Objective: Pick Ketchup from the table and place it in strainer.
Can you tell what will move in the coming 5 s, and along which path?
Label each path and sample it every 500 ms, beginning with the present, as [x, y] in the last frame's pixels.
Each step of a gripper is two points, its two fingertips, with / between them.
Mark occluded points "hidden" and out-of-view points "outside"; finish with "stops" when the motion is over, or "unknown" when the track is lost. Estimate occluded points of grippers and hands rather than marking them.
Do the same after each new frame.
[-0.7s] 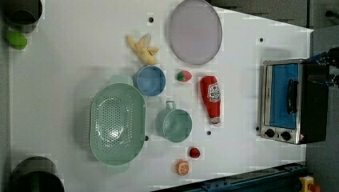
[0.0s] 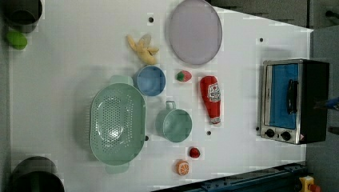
red plush ketchup bottle: [211, 99] [211, 99] [211, 99] [211, 99] [211, 99] [210, 98] [216, 105] [264, 92] [229, 104] [190, 117] [153, 127]
black two-finger gripper: [328, 129]/[315, 106] [288, 113]/[285, 100] [247, 96]/[255, 94] [225, 96]/[238, 95] [210, 100]/[225, 100] [201, 102]/[214, 101] [208, 107]/[220, 105] [251, 92]/[264, 93] [215, 106]/[228, 107] [176, 121]/[188, 122] [138, 130]/[151, 132]

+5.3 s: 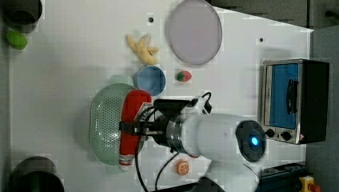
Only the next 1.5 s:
red plush ketchup bottle: [134, 127] [118, 123] stops
black two-finger gripper: [120, 127]/[133, 128] [118, 123]/[139, 124] [146, 109]/[164, 113] [207, 87]/[221, 91]

